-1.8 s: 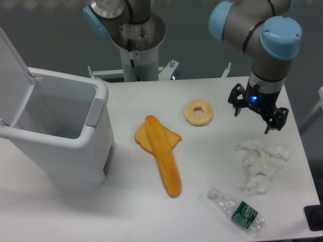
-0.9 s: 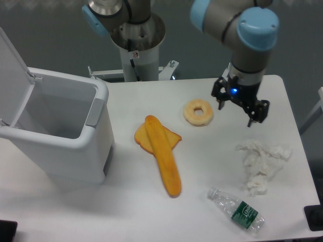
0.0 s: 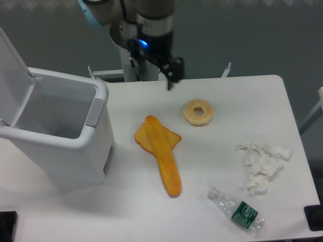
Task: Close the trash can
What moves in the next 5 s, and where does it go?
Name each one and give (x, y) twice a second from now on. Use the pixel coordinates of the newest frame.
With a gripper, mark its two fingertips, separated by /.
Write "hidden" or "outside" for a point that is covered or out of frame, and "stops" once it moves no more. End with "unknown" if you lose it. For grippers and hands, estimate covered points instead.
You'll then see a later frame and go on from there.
white trash can lid: (7, 80) (7, 80) (7, 80) (7, 80) (7, 80) (8, 79) (15, 82) (30, 91) (43, 101) (47, 104) (44, 101)
gripper: (168, 89)/(143, 74) (112, 65)/(87, 48) (66, 55)/(38, 35) (39, 51)/(10, 29) (27, 63)/outside (27, 62)/outside (57, 67)/(21, 50) (82, 77)/(45, 61) (115, 102)/(79, 91) (128, 116)/(94, 107) (128, 116)/(93, 107)

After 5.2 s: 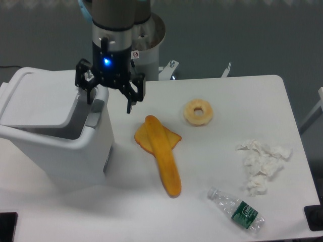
white trash can lid: (42, 99) (7, 80) (7, 80) (7, 80) (7, 80) (8, 80) (16, 82) (31, 90) (42, 99) (46, 103) (46, 105)
gripper: (127, 110)/(91, 101) (123, 97)/(85, 89) (78, 68)/(38, 54) (15, 39)/outside (10, 41)/outside (23, 50)/outside (58, 60)/(17, 45) (87, 83)/(47, 71) (109, 107)/(71, 97) (120, 118)/(83, 109) (121, 122)/(85, 113)

